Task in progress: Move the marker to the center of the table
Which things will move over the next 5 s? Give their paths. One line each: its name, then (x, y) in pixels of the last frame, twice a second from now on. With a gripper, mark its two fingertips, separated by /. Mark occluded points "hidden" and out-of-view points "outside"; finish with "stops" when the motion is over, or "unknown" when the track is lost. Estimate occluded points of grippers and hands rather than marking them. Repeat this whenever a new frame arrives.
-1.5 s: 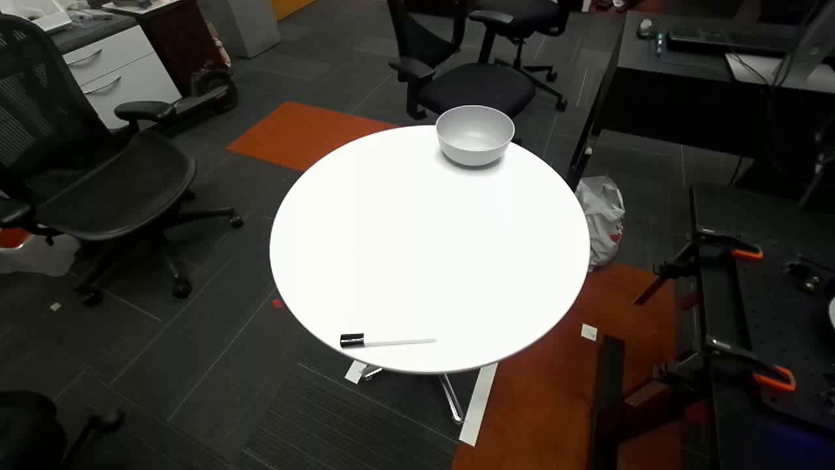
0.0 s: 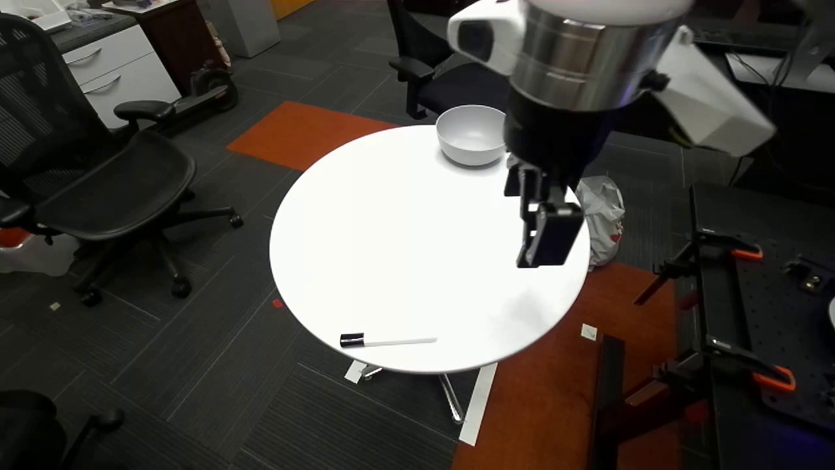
white marker with black cap: (388, 341) (388, 341) (388, 341) (388, 341) (388, 341) (388, 341) (388, 341) (388, 341) (384, 313) (381, 284) (383, 253)
gripper: (511, 196)/(526, 261) (438, 233)/(453, 294) (437, 234)/(453, 295) (414, 246)/(431, 303) (392, 272)/(407, 328) (383, 300)/(399, 355) (379, 310)/(393, 366) (380, 315)/(392, 361) (385, 328)/(388, 342) (378, 322)/(380, 333) (379, 244)/(380, 255)

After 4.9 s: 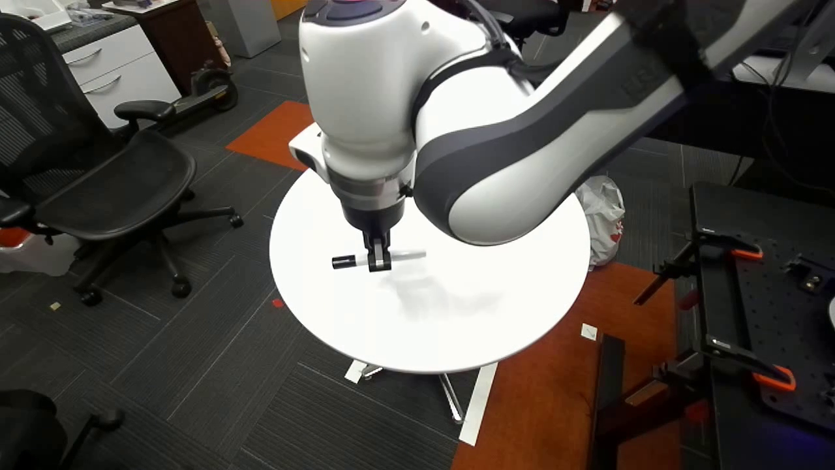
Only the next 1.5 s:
white marker with black cap: (378, 259) (411, 217) (430, 217) (432, 228)
gripper: (375, 255)/(377, 266) (409, 212)/(409, 222) (428, 211)/(428, 220) (432, 204)/(432, 234)

